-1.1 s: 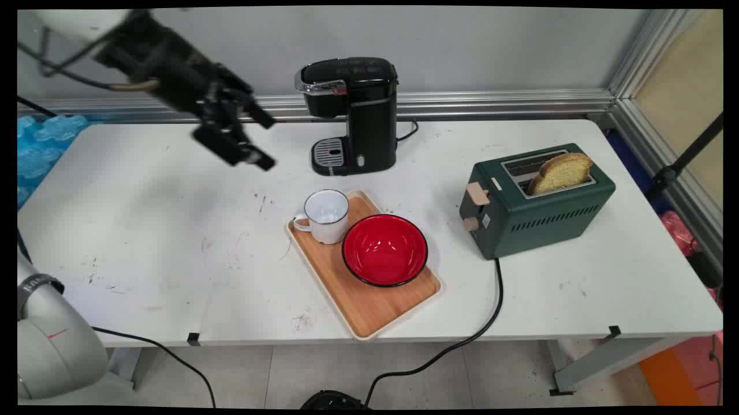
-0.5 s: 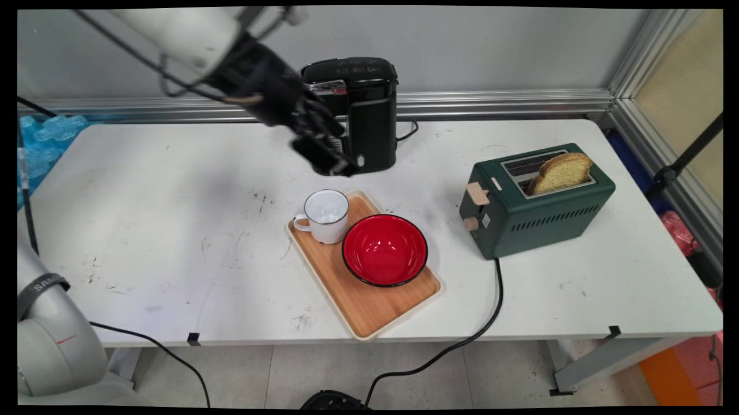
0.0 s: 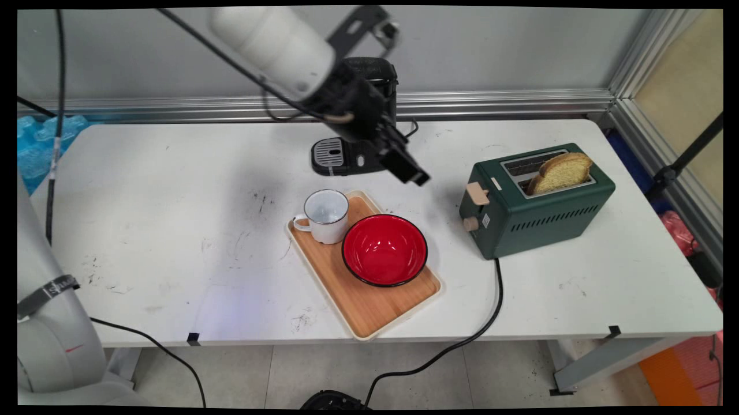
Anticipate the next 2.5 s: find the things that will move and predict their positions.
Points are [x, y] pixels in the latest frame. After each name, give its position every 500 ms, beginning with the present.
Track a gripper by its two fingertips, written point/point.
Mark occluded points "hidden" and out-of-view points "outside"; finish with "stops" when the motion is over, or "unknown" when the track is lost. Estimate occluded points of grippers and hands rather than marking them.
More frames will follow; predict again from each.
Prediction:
beige toaster lever: [477, 194] [477, 194] [477, 194] [478, 195] [477, 200] [476, 209]
black robot gripper: [424, 180]/[408, 144] [447, 184]/[442, 164] [468, 188]/[473, 183] [475, 194]/[479, 189] [477, 202]/[482, 197] [475, 210]/[480, 206]

